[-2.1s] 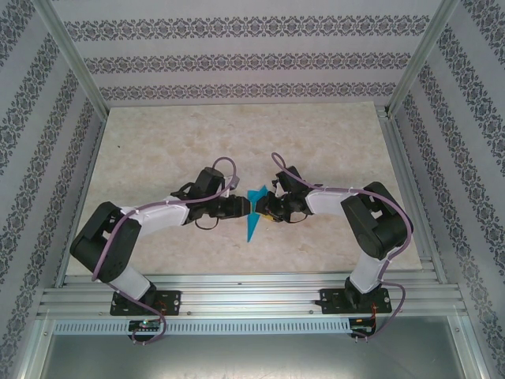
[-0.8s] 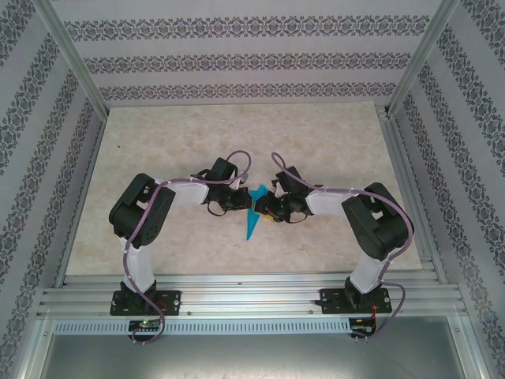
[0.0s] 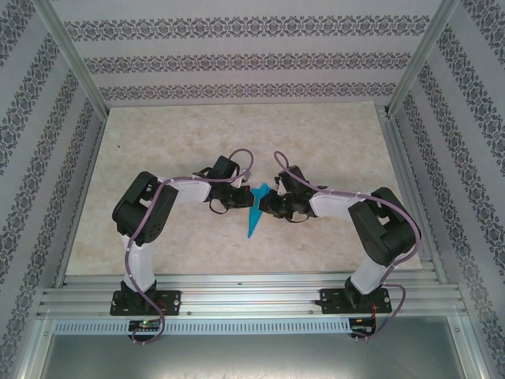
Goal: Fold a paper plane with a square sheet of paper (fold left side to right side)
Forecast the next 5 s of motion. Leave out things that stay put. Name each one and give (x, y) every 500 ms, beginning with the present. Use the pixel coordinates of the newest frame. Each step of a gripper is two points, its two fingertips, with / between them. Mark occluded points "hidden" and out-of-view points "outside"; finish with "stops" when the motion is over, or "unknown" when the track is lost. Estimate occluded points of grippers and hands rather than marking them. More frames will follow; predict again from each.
robot's left gripper: (252, 205)/(253, 204) (254, 204)/(255, 204) (253, 204)/(257, 203) (238, 200)/(242, 199) (259, 220)/(261, 220) (258, 226)/(260, 226) (256, 231)/(259, 231) stops

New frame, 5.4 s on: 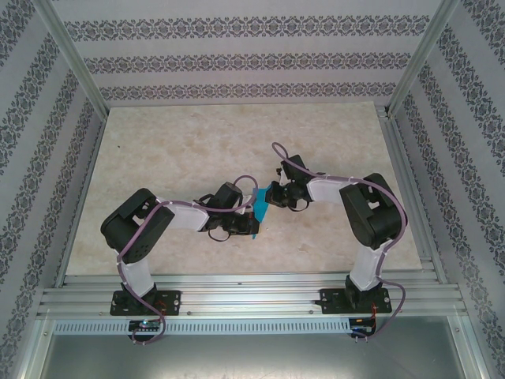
robot's left gripper: (259, 233)/(259, 233) (259, 232)/(259, 232) (259, 232)/(259, 232) (258, 232)/(259, 232) (254, 237)/(255, 237) (247, 248)/(248, 248) (257, 221)/(257, 221) (253, 229)/(254, 229) stops
robot's right gripper: (267, 201)/(268, 201) (279, 182)/(280, 183) (278, 174)/(280, 175) (258, 202)/(260, 203) (257, 202)/(259, 203) (257, 198)/(259, 199) (257, 198)/(259, 199) (259, 193)/(261, 194) (256, 207)/(257, 207) (261, 202)/(262, 202) (270, 190)/(271, 191)

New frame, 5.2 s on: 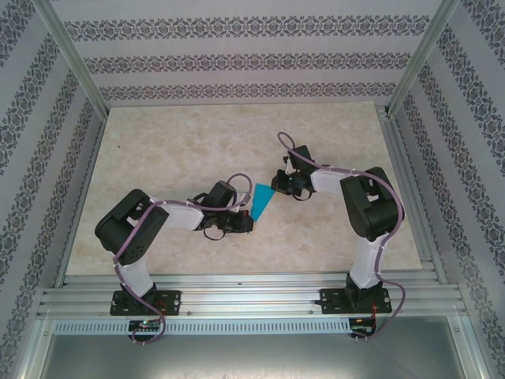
robot's left gripper: (253, 230)/(253, 230) (248, 232)/(252, 231) (219, 197)/(231, 193) (212, 211)/(223, 205) (237, 222)/(245, 219) (217, 207)/(230, 204) (193, 214)/(215, 208) (190, 216)/(212, 210) (189, 217)/(212, 211) (184, 218)/(207, 213) (180, 215)/(204, 209)
robot's right gripper: (274, 187)/(275, 187) (294, 172)/(297, 174) (258, 187)/(277, 190) (264, 205)/(278, 205) (283, 212)/(292, 213) (249, 195)/(264, 199) (247, 208)/(263, 211) (249, 213)/(260, 215) (253, 218)/(259, 219) (266, 210)/(266, 210) (271, 213)/(272, 213)

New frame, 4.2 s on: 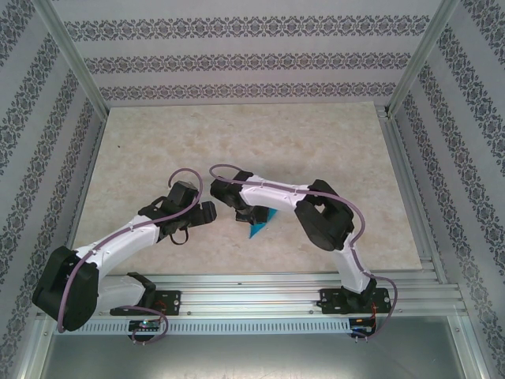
blue paper plane: (263, 212) (265, 210) (267, 208) (269, 196) (274, 149) stops
robot's left gripper: (188, 218)/(210, 212) (182, 215)/(206, 209) (179, 214)/(203, 208) (176, 212)/(202, 206) (163, 204)/(192, 198) (160, 206)/(190, 200) (161, 206)/(190, 200) (161, 206)/(190, 200) (148, 190)/(178, 182) (128, 177)/(159, 169) (132, 186)/(162, 181)
robot's right gripper: (259, 219)/(260, 219) (273, 211)/(273, 211) (269, 215)/(273, 214) (272, 214)/(272, 214) (278, 154)/(278, 154) (278, 158)/(278, 158) (277, 160)/(280, 160) (275, 156)/(284, 156) (297, 148)/(313, 147) (330, 177)/(360, 180) (333, 177)/(361, 181)

